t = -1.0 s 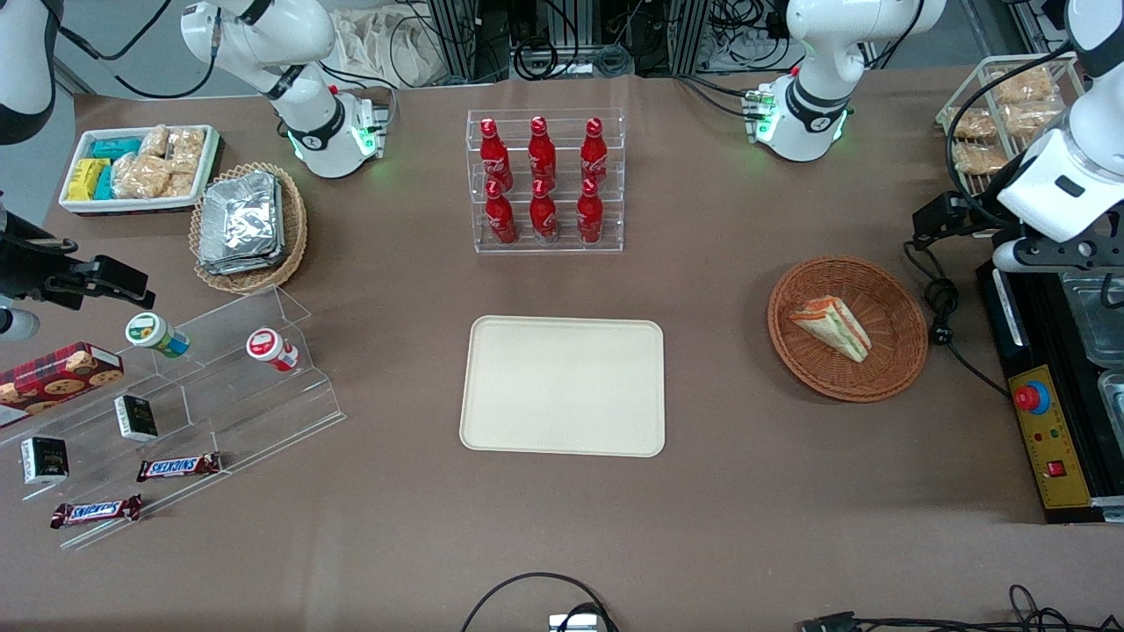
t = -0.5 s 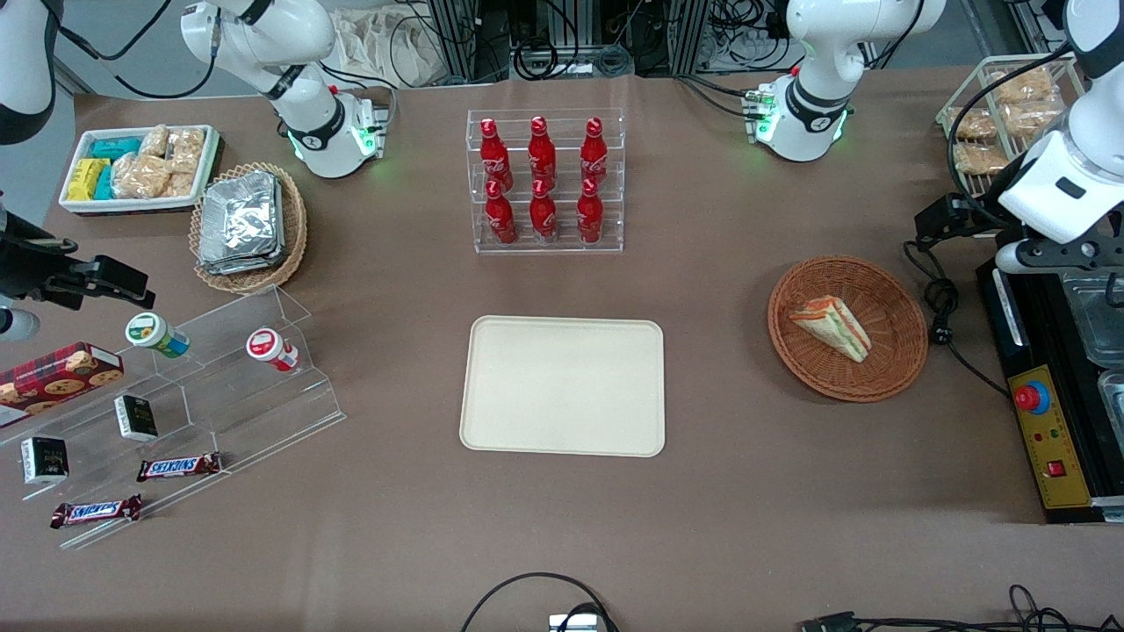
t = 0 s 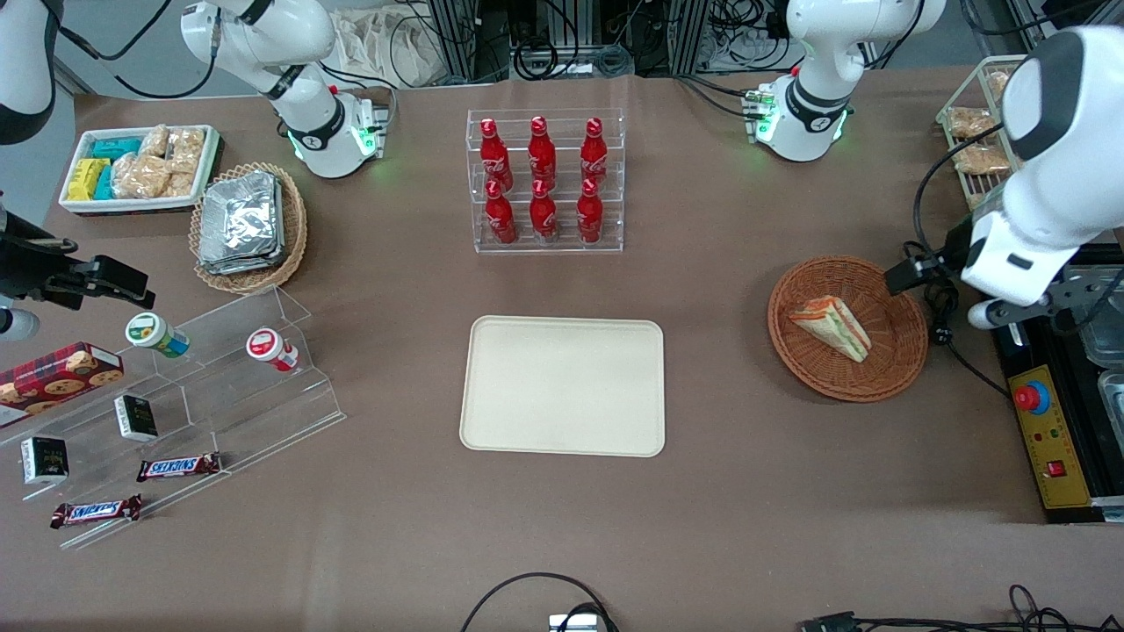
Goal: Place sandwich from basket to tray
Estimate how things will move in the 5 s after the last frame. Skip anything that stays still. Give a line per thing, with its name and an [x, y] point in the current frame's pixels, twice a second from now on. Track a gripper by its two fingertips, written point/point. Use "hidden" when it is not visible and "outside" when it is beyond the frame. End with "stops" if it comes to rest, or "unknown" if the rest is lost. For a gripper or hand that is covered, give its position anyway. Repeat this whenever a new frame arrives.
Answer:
wrapped triangular sandwich: [834, 327] [834, 327] [834, 327] [834, 327] [834, 327] [834, 327] [835, 327] [849, 336] [812, 348] [742, 368] [693, 378]
gripper: [893, 290]/[953, 272] [858, 322]/[901, 293] [837, 326]/[872, 294] [827, 331]/[856, 297] [817, 332]/[845, 300] [818, 326]/[841, 305] [826, 323]/[837, 312] [844, 318]/[855, 314] [808, 322]/[819, 323] [726, 343]/[737, 345] [684, 351]/[694, 353]

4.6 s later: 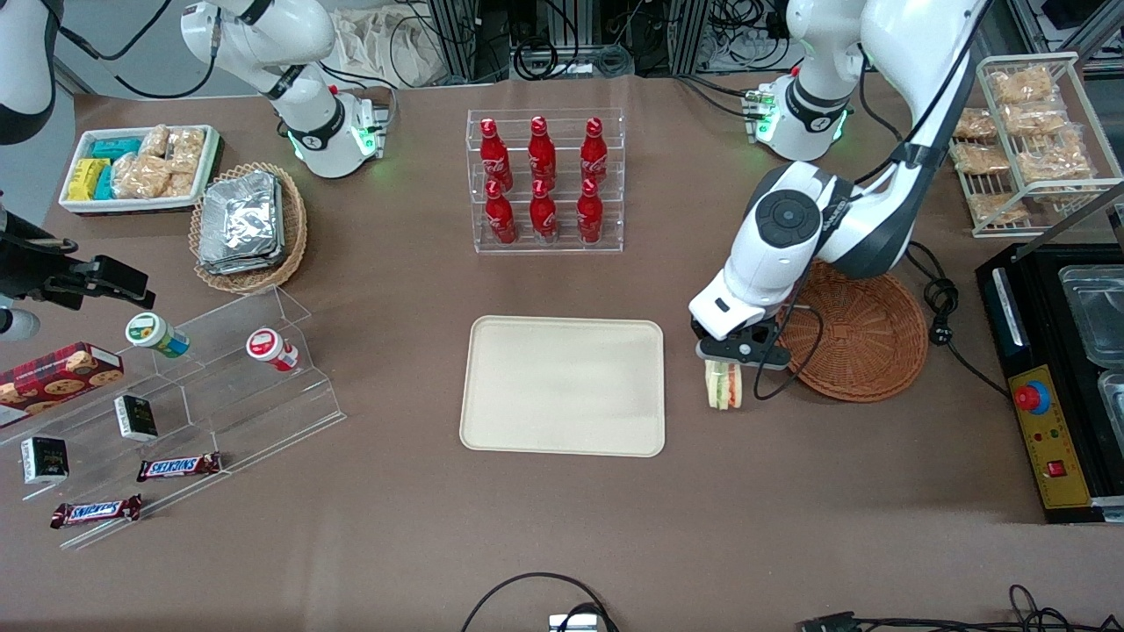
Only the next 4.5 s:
wrapped triangular sandwich: [724, 374] [683, 380] [643, 386] [625, 383] stops
gripper: [718, 348]/[728, 350] [674, 353]/[685, 354] [634, 362]/[644, 363] [623, 364]/[631, 366] [616, 364]/[639, 368] [628, 395]/[679, 394] [695, 406]/[753, 393] [796, 391]/[858, 372] [850, 361]/[917, 352] [931, 302]/[1006, 303]

